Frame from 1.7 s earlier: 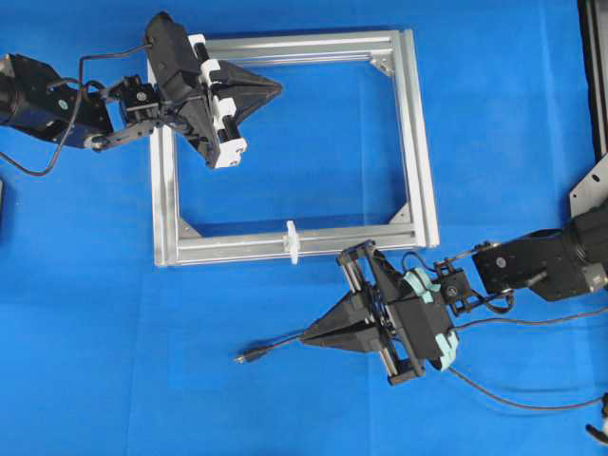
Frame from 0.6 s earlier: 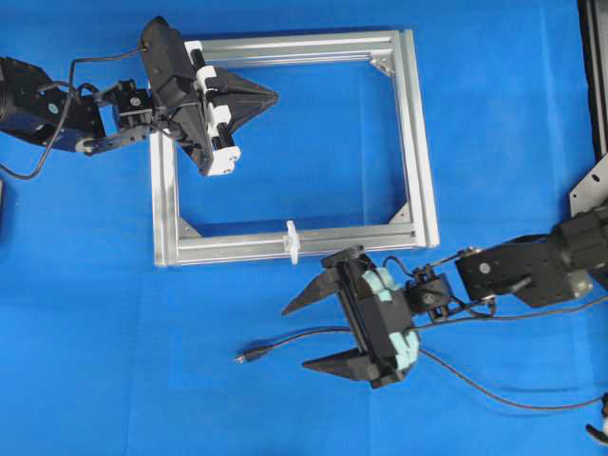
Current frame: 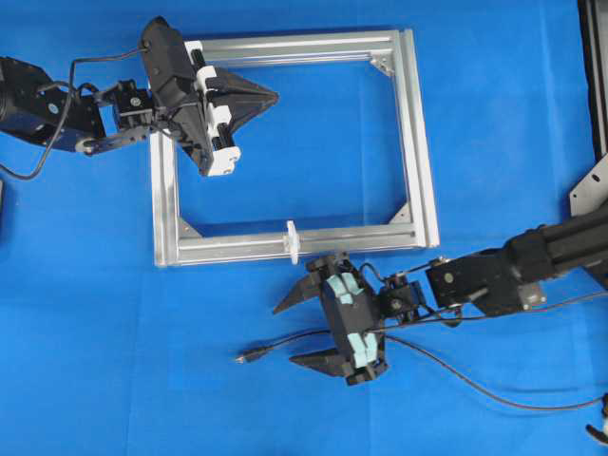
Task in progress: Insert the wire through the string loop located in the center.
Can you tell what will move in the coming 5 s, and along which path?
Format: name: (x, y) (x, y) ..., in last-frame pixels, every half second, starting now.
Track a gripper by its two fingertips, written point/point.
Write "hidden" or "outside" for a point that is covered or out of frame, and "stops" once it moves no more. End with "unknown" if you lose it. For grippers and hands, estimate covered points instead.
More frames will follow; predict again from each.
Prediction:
black wire with USB plug: (423, 354) (423, 352) (423, 350) (423, 347) (425, 344) (426, 343) (429, 341) (449, 329) (476, 310) (474, 285) (471, 262)
robot's right gripper: (288, 368)/(274, 316) (284, 364)/(272, 318) (280, 342)/(279, 340) (280, 341)/(279, 339) (284, 337)/(284, 335) (287, 336)/(286, 334) (287, 336)/(286, 334) (323, 325)/(322, 323) (376, 306)/(376, 305) (371, 270)/(370, 269) (365, 232)/(365, 230)

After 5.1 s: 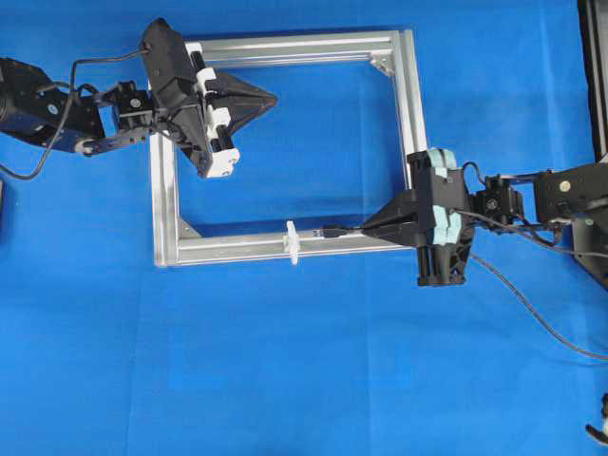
black wire with USB plug: (470, 259) (468, 258) (467, 257) (467, 257) (467, 257) (455, 262) (442, 267) (427, 276) stops
robot's left gripper: (267, 103)/(269, 107) (267, 104)/(269, 108) (267, 103)/(269, 107) (267, 104)/(268, 108) (267, 104)/(268, 108) (267, 104)/(268, 108) (267, 104)/(268, 108) (267, 105)/(268, 109) (262, 135)/(263, 139) (262, 209)/(262, 213) (258, 237)/(258, 241)
robot's right gripper: (363, 232)/(363, 230) (359, 232)/(359, 231) (359, 232)/(359, 230) (359, 232)/(359, 230) (359, 232)/(359, 230) (349, 233)/(349, 231) (314, 240)/(314, 238) (293, 244)/(293, 242) stops

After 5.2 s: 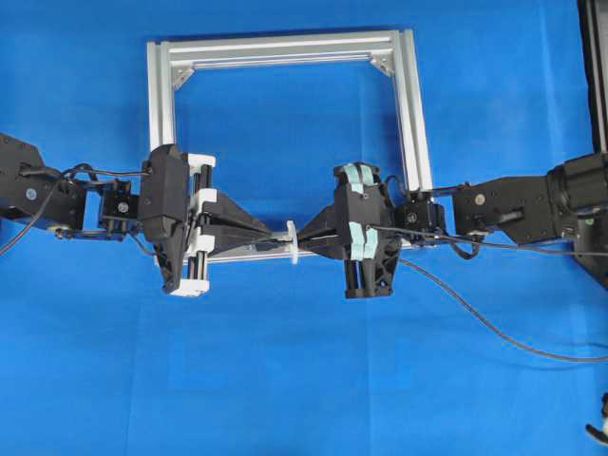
robot's left gripper: (259, 234)/(259, 239) (257, 231)/(257, 243) (257, 199)/(255, 263) (254, 204)/(252, 267) (254, 208)/(251, 271) (257, 209)/(254, 272) (264, 217)/(261, 277) (267, 241)/(266, 251) stops
robot's right gripper: (293, 244)/(293, 242) (293, 244)/(293, 242) (293, 244)/(293, 242) (293, 244)/(293, 242) (293, 244)/(293, 242) (293, 244)/(293, 242) (293, 244)/(293, 242) (293, 244)/(293, 242) (293, 245)/(293, 243) (293, 264)/(293, 225) (294, 277)/(293, 214)

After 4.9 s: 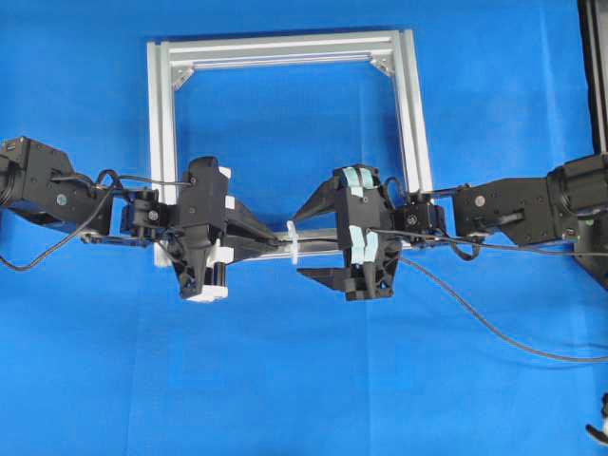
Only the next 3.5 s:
black wire with USB plug: (427, 276) (399, 286) (370, 296) (357, 299) (356, 298) (360, 302) stops
robot's left gripper: (267, 240)/(267, 250) (234, 237)/(233, 246) (151, 236)/(150, 245) (122, 234)/(121, 243) (125, 234)/(123, 244) (131, 210)/(122, 270) (137, 210)/(128, 270) (148, 203)/(141, 265)
robot's right gripper: (294, 277)/(293, 214) (295, 277)/(294, 214) (298, 277)/(297, 214) (299, 278)/(298, 215) (299, 278)/(298, 215) (299, 278)/(298, 215) (301, 277)/(299, 212) (310, 272)/(307, 204)

